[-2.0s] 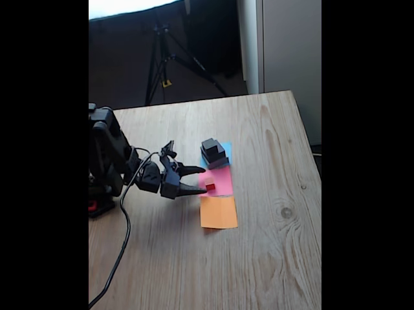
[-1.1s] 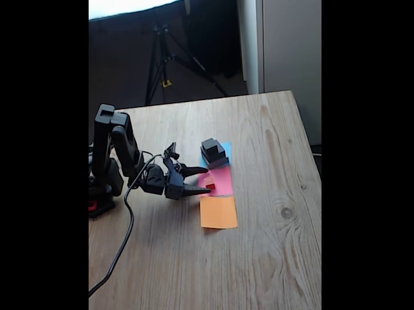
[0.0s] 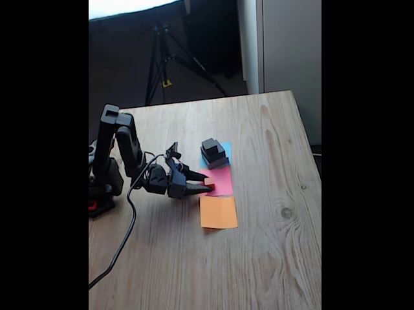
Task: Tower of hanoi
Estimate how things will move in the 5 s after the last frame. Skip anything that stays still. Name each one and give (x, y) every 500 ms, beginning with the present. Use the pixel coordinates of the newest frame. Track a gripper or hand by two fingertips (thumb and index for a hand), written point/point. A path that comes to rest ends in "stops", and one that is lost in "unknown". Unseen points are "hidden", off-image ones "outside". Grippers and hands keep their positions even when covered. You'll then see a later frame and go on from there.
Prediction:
small red cube: (210, 183) (208, 162) (203, 138) (175, 85) (162, 81) (182, 105) (202, 130) (209, 137) (207, 138) stops
black robot gripper: (210, 178)/(213, 189) (208, 158)/(211, 169) (203, 134)/(206, 145) (174, 81)/(178, 91) (160, 77)/(163, 87) (181, 102)/(184, 112) (202, 126)/(205, 136) (208, 133)/(213, 143) (206, 134)/(210, 144) (205, 135)/(210, 145) (203, 130)/(207, 138)

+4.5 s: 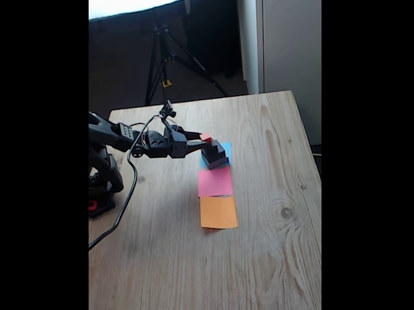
black robot gripper: (205, 135)/(210, 145) (203, 130)/(207, 138) (201, 125)/(204, 131) (199, 119)/(201, 125) (174, 104)/(176, 108) (159, 101)/(161, 105) (161, 118)/(161, 124) (168, 142)/(168, 147) (175, 165)/(175, 171) (173, 185)/(171, 190) (164, 191)/(160, 194)

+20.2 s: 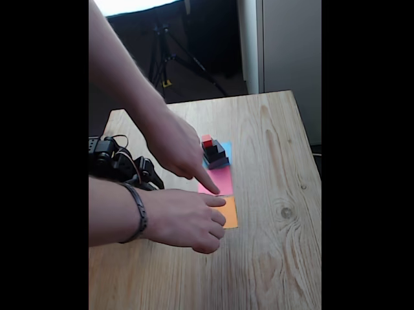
small red cube: (207, 141) (207, 141) (207, 141) hidden hidden hidden hidden hidden hidden hidden (213, 192)
small black block: (210, 147) (210, 147) (210, 147) hidden (210, 147) hidden hidden hidden hidden hidden (215, 199)
medium black block: (213, 152) (213, 152) (213, 152) (213, 152) (214, 152) (217, 150) hidden hidden hidden hidden (216, 203)
large dark grey block: (215, 158) (215, 158) (215, 158) (215, 158) (215, 157) (218, 168) (216, 213) stops
hand on the left: (190, 177)/(218, 192) (200, 191)/(237, 202) (191, 195)/(235, 199) outside outside outside outside outside outside outside outside
hand with bracelet on the right: (195, 197)/(224, 202) (204, 220)/(240, 220) (208, 229)/(239, 227) (202, 143)/(229, 123) (199, 162)/(222, 138) (204, 169)/(222, 151) (201, 205)/(231, 193) (202, 191)/(238, 178) (205, 189)/(232, 180) (184, 184)/(204, 179) (90, 170)/(108, 172)

